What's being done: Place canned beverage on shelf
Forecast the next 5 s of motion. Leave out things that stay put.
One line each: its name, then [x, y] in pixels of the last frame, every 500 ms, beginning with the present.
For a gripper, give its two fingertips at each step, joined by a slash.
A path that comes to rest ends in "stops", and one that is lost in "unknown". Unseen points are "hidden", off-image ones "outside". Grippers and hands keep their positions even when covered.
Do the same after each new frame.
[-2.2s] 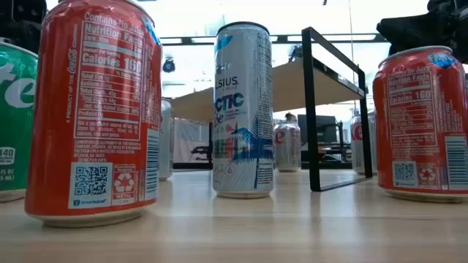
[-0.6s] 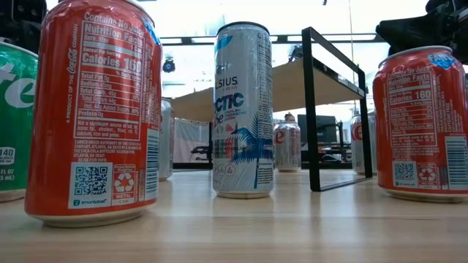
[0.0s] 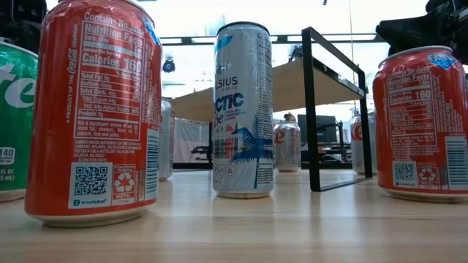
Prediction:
robot's left gripper: [90, 45]/[90, 45] [90, 45]/[90, 45] [90, 39]/[90, 39] outside outside outside outside outside outside outside outside
robot's right gripper: [371, 41]/[369, 42] [371, 41]/[369, 42] [371, 41]/[369, 42] [371, 41]/[369, 42] [371, 41]/[369, 42] [371, 40]/[369, 42] [370, 37]/[369, 39] [370, 36]/[369, 38] [370, 36]/[369, 38] [357, 43]/[357, 44] [344, 40]/[345, 41]

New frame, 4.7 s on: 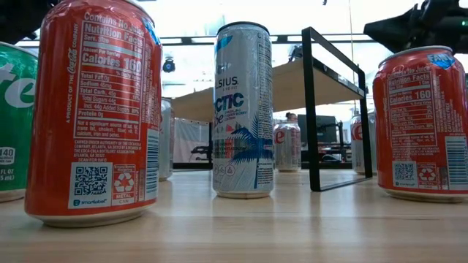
robot's left gripper: outside [108, 0]/[108, 0] outside outside outside outside outside outside outside outside outside
robot's right gripper: [353, 38]/[353, 39] [343, 52]/[343, 53] [353, 61]/[354, 61] [368, 70]/[369, 70] [360, 64]/[361, 64] [361, 64]/[364, 65] [354, 60]/[369, 65] [349, 71]/[365, 73] [348, 81]/[364, 82] [337, 78]/[354, 82] [344, 87]/[367, 89]

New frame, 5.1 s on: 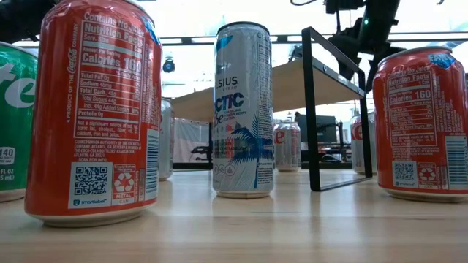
silver Diet Coke can: [364, 144] [364, 144] [364, 144] [364, 144] [365, 143] [366, 143] [371, 139] [368, 129] [361, 114] [353, 100] [332, 58]
robot's right gripper: [344, 92]/[367, 93] [353, 105]/[377, 104] [353, 106]/[377, 105] [354, 113]/[380, 112] [354, 115]/[380, 114] [348, 113]/[374, 114] [359, 126]/[387, 124] [364, 133]/[388, 131] [359, 127]/[381, 126] [341, 91]/[361, 91] [319, 38]/[336, 46]

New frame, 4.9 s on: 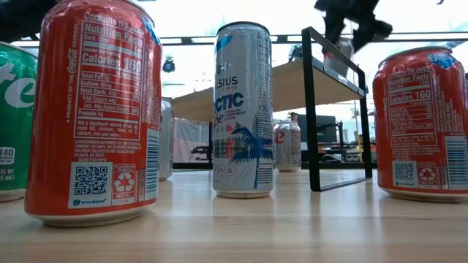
silver Diet Coke can: [337, 64] [309, 34] [295, 22] [291, 21] [288, 16] [285, 24] [279, 29] [279, 33] [281, 37] [282, 41] [282, 41]
robot's right gripper: [323, 48]/[340, 54] [299, 16]/[314, 29] [285, 7]/[298, 20] [277, 5]/[288, 22] outside/[289, 13] [275, 3]/[285, 23] [267, 10]/[281, 26] [266, 18]/[279, 33] [270, 26]/[283, 40] [268, 25]/[283, 40] [261, 8]/[277, 26]

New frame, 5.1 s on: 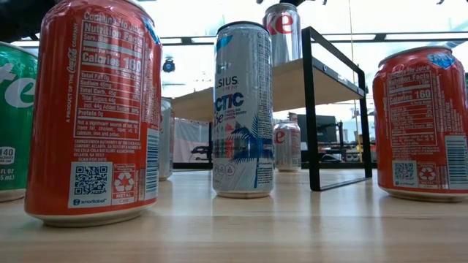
silver Diet Coke can: [282, 41] [282, 41] [282, 41] [282, 41] [277, 43] [274, 43] [271, 43] [265, 44] [259, 45] [246, 47] [242, 49]
robot's right gripper: [257, 1]/[273, 19] outside outside [308, 31]/[308, 31] [280, 27]/[280, 27] [303, 49]/[303, 49] [290, 45]/[290, 45] [293, 45]/[293, 45] [284, 58]/[284, 58] [270, 61]/[270, 61] [267, 64]/[267, 64]

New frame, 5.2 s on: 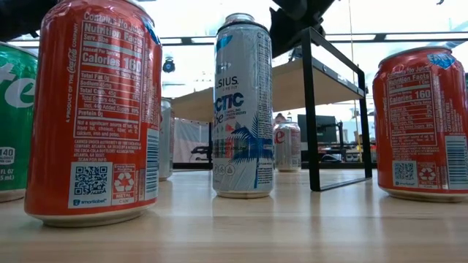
robot's right gripper: [259, 59]/[259, 59] [253, 57]/[253, 57] [233, 57]/[233, 57] [232, 57]/[232, 57] [220, 66]/[220, 66] [225, 71]/[225, 71] [228, 76]/[228, 76] [233, 59]/[233, 59] [239, 63]/[239, 63] [244, 35]/[244, 35] outside

